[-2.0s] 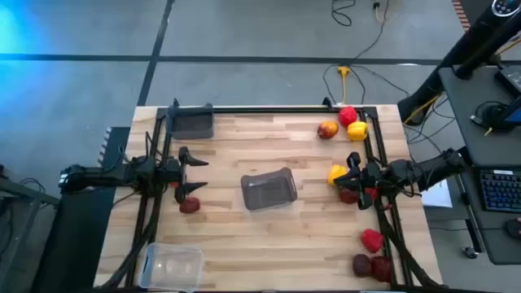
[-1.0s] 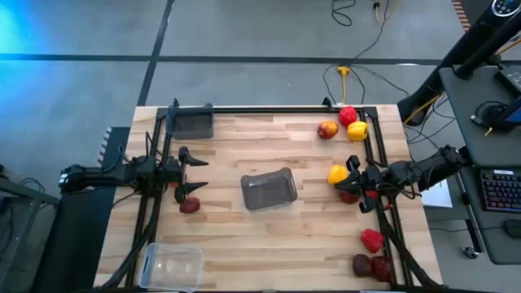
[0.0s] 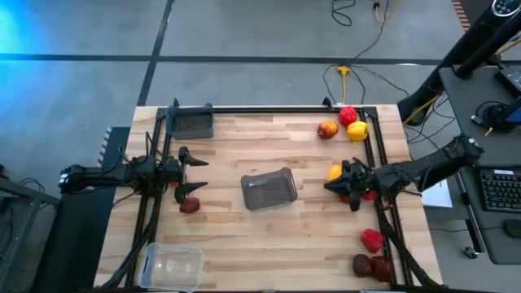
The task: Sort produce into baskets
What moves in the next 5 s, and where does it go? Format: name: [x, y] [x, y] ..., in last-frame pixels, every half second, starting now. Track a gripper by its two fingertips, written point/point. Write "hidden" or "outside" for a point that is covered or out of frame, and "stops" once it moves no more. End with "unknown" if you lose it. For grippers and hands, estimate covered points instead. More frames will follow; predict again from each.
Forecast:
yellow bell pepper: [338, 175] [338, 175] [338, 175] [338, 175] [333, 172] [322, 164] [314, 157] hidden [257, 188] stops
robot's right gripper: [321, 188]/[321, 187] [308, 188]/[308, 187] [325, 161]/[335, 157] [329, 174]/[350, 171] [321, 174]/[341, 175] [317, 168]/[332, 169] [283, 171]/[298, 172] [251, 195]/[266, 190] [252, 193]/[270, 186] [287, 150]/[308, 146] [340, 139]/[349, 121]

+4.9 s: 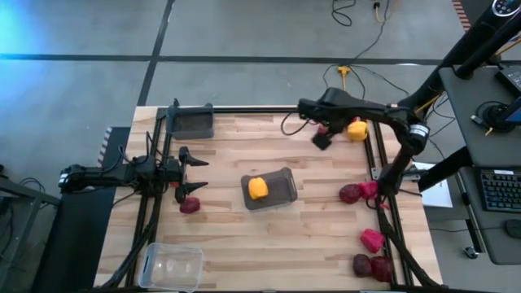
yellow bell pepper: [357, 131] [357, 131] [359, 130] [357, 124] [333, 127] hidden hidden [280, 188] stops
red-yellow apple: [327, 129] [327, 130] [326, 132] [331, 137] [340, 144] [336, 140] [333, 138] [333, 138] [333, 138] hidden [333, 138]
red bell pepper: [348, 116] hidden hidden [339, 118] hidden hidden [335, 118] [335, 118] [335, 118] [335, 118] hidden
robot's left gripper: [209, 166]/[208, 183] [207, 159]/[209, 176] [207, 159]/[209, 176] [207, 159]/[209, 176] [207, 159]/[209, 177] [207, 159]/[209, 177] [207, 159]/[209, 176] [207, 159]/[209, 176] [208, 163]/[206, 172] [207, 158]/[207, 165] [206, 155]/[208, 163]
robot's right gripper: [332, 140]/[345, 125] [352, 134]/[359, 117] [357, 137]/[363, 122] [354, 130]/[359, 117] [327, 133]/[335, 118] [277, 182]/[289, 170] [265, 191]/[277, 179] [274, 196]/[285, 181] [286, 167]/[304, 156] [324, 131]/[343, 138] [326, 130]/[342, 141]

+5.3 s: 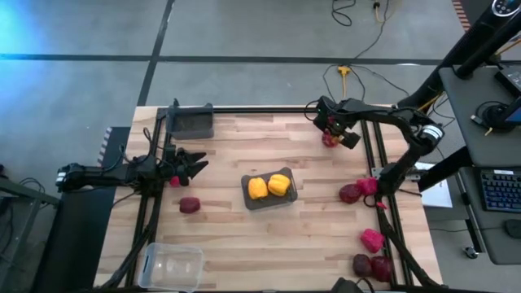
red-yellow apple: [332, 138] [318, 133] [274, 150] [256, 149] [260, 151] [262, 151] [263, 150] stops
robot's left gripper: [206, 154]/[208, 163] [206, 153]/[206, 160] [200, 148]/[203, 160] [203, 153]/[206, 164] [205, 158]/[208, 167] [205, 161]/[209, 170] [206, 158]/[211, 167] [217, 153]/[225, 160] [243, 139]/[256, 141] [252, 147]/[268, 145] [257, 145]/[276, 145]
robot's right gripper: [324, 131]/[339, 141] [309, 130]/[324, 134] [264, 147]/[280, 147] [247, 147]/[264, 146] [252, 152]/[269, 149] [250, 150]/[268, 147] [251, 149]/[269, 144] [256, 123]/[274, 115] [292, 114]/[306, 93] [306, 129]/[317, 109] [320, 145]/[329, 125]

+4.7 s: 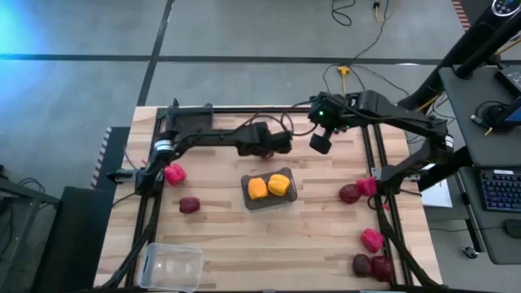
red-yellow apple: [265, 148] [265, 148] [264, 150] [243, 136] [204, 117] stops
robot's left gripper: [258, 145]/[275, 143] [256, 144]/[275, 144] [256, 146]/[273, 146] [243, 134]/[258, 138] [193, 110]/[208, 113] [192, 115]/[209, 116] [199, 104]/[218, 107] [199, 166]/[210, 184] [184, 184]/[189, 204] [187, 193]/[188, 214] [180, 195]/[181, 212]
robot's right gripper: [313, 137]/[323, 117] [322, 146]/[331, 126] [317, 151]/[325, 132] [313, 150]/[322, 132] [303, 150]/[317, 136] [295, 159]/[310, 147] [296, 162]/[310, 148] [299, 172]/[305, 152] [297, 192]/[307, 174] [294, 206]/[309, 191] [290, 206]/[305, 191]

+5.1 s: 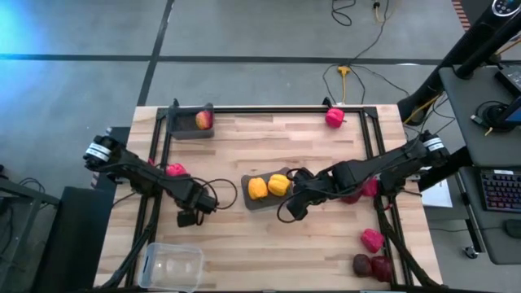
dark red apple: hidden hidden hidden [181, 115] [181, 123] hidden [189, 126] stops
robot's left gripper: [184, 196]/[185, 210] [213, 162]/[216, 175] [182, 108]/[192, 115] [176, 111]/[188, 118] [172, 103]/[187, 111] [204, 108]/[218, 118] [233, 172]/[237, 189] [225, 192]/[228, 209] [226, 195]/[229, 213] [224, 199]/[228, 215] [224, 193]/[229, 209]
robot's right gripper: [289, 205]/[304, 191] [286, 194]/[297, 177] [286, 182]/[293, 161] [288, 179]/[294, 156] [287, 176]/[292, 152] [284, 177]/[291, 154] [307, 210]/[318, 188] [347, 252]/[354, 228] [353, 231]/[354, 207] [351, 204]/[341, 182] [362, 201]/[352, 181]

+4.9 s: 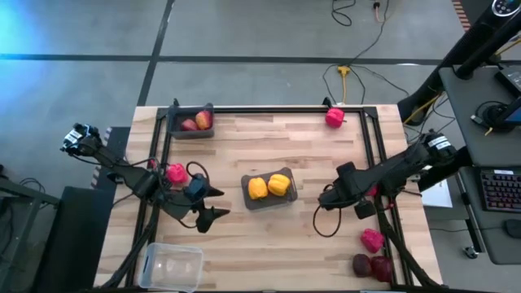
dark red apple: hidden [350, 194] [352, 196] [347, 199] [335, 195] [299, 168] [262, 141] [253, 148] stops
robot's left gripper: [224, 195]/[229, 211] [224, 192]/[229, 209] [206, 195]/[207, 211] [198, 169]/[201, 184] [197, 158]/[203, 171] [196, 141]/[206, 148] [188, 126]/[201, 130] [186, 131]/[200, 141] [213, 131]/[223, 148] [245, 131]/[245, 150] [251, 140]/[249, 157]
robot's right gripper: [362, 201]/[352, 181] [361, 200]/[352, 181] [348, 210]/[344, 190] [339, 210]/[339, 194] [325, 203]/[327, 187] [281, 148]/[287, 134] [251, 145]/[255, 133] [242, 151]/[248, 137] [248, 142]/[257, 128] [271, 133]/[283, 113] [277, 135]/[290, 115]

